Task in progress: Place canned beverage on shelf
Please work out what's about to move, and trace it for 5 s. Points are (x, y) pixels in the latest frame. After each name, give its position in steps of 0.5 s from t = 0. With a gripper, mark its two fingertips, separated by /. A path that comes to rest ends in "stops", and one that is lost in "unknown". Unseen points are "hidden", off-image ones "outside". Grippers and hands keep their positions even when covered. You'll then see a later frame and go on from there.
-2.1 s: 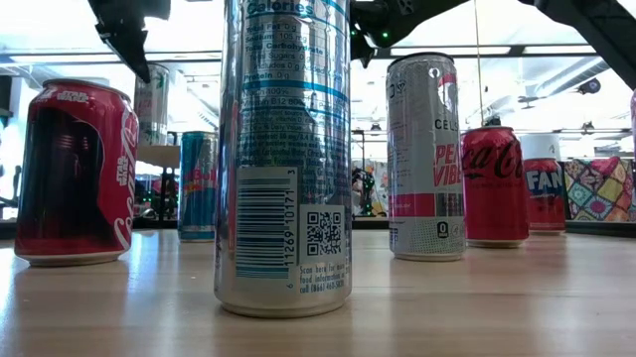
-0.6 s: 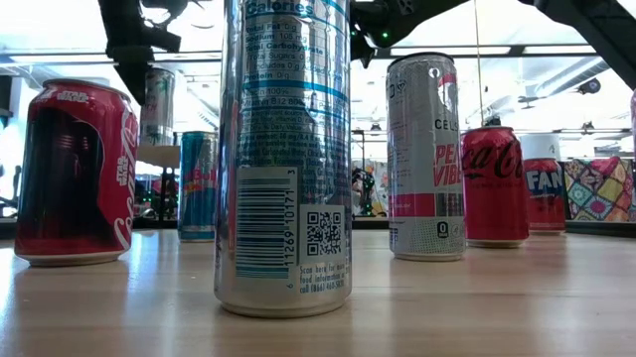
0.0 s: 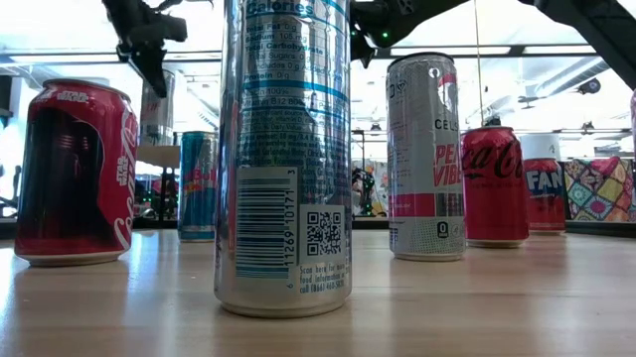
robot's left gripper: (164, 96)/(164, 96) (166, 108)/(166, 108) (172, 104)/(172, 104) (154, 94)/(154, 94) (157, 109)/(157, 109) (156, 111)/(156, 111) (161, 110)/(161, 110) (151, 89)/(151, 89) (157, 98)/(157, 98) (159, 100)/(159, 100) (153, 94)/(153, 94)

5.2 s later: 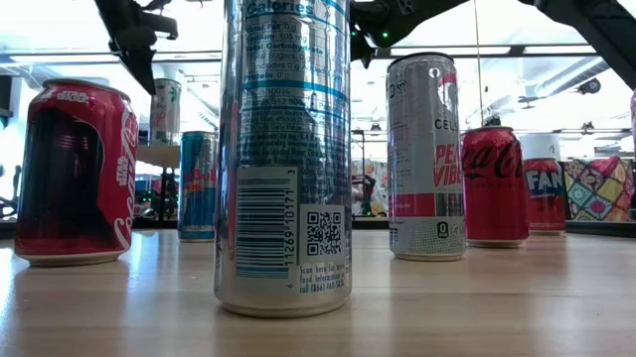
robot's left gripper: (153, 94)/(153, 94) (154, 116)/(154, 116) (159, 119)/(159, 119) (160, 119)/(160, 119) (161, 119)/(161, 119) (159, 118)/(159, 118) (178, 79)/(178, 79) (213, 39)/(213, 39) (225, 7)/(225, 7) outside outside
robot's right gripper: (249, 75)/(249, 75) (249, 76)/(249, 76) (249, 76)/(249, 76) (249, 77)/(250, 77) (250, 77)/(250, 77) (250, 77)/(250, 77) (251, 78)/(251, 79) (275, 50)/(275, 50) (321, 33)/(321, 33) (407, 39)/(407, 39) (496, 19)/(496, 19)

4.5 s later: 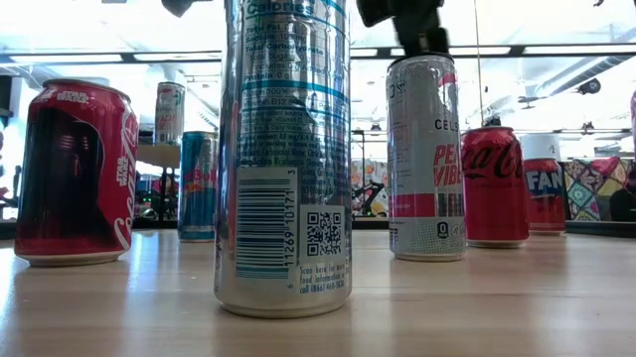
robot's right gripper: (407, 39)/(407, 39) (496, 19)/(496, 19) (522, 62)/(522, 62) (478, 79)/(478, 79) (433, 96)/(433, 96) (414, 75)/(414, 75) (425, 82)/(423, 87) (434, 79)/(425, 98) (483, 107)/(472, 121) (492, 118)/(481, 132) (494, 166)/(482, 167)

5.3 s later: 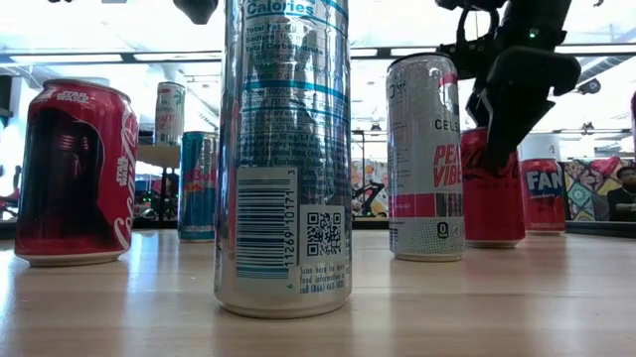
red Coca-Cola can with black lettering: (491, 186) (464, 147) (415, 90) (366, 60) hidden hidden hidden hidden hidden hidden hidden
robot's right gripper: (490, 164)/(479, 165) (481, 113)/(473, 123) (417, 41)/(417, 59) (366, 45)/(367, 56) (322, 49)/(324, 58) (298, 83)/(301, 89) (283, 77)/(290, 83) (272, 84)/(280, 89) (256, 59)/(266, 68) (277, 80)/(285, 88) (265, 70)/(274, 77)

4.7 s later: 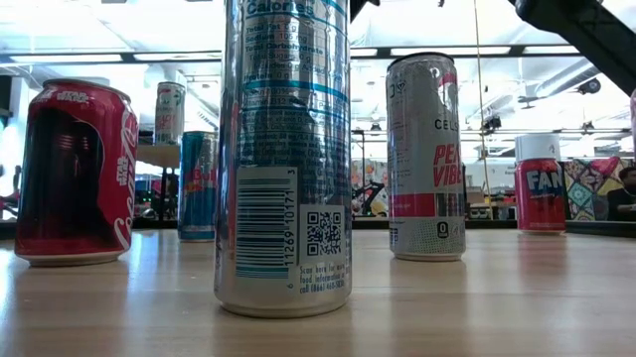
robot's right gripper: (282, 84)/(289, 91) (252, 59)/(264, 67) (251, 73)/(263, 81) (267, 85)/(275, 90) (275, 92)/(283, 96) (279, 96)/(288, 98) (280, 98)/(288, 99) (280, 98)/(288, 99) (279, 97)/(287, 100) (275, 94)/(284, 98) (274, 98)/(283, 102)

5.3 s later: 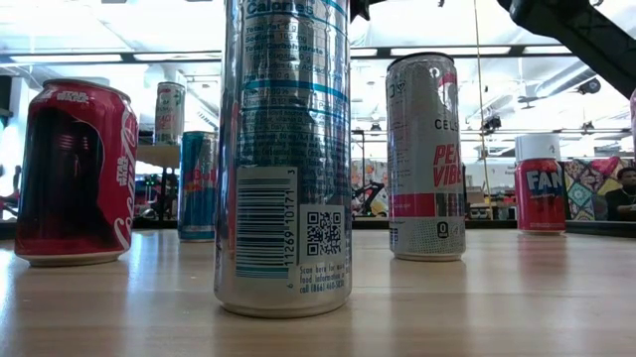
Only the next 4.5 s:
robot's left gripper: outside outside outside outside outside (243, 4)/(243, 4) (246, 42)/(246, 42) (240, 57)/(240, 57) (233, 43)/(233, 43) (233, 41)/(233, 41)
robot's right gripper: (271, 96)/(282, 100) (276, 105)/(289, 105) (271, 99)/(285, 99) (273, 80)/(287, 82) (280, 43)/(290, 54) (293, 35)/(294, 44) (313, 94)/(314, 94) (309, 117)/(309, 117) (299, 119)/(299, 119) (290, 119)/(290, 119)

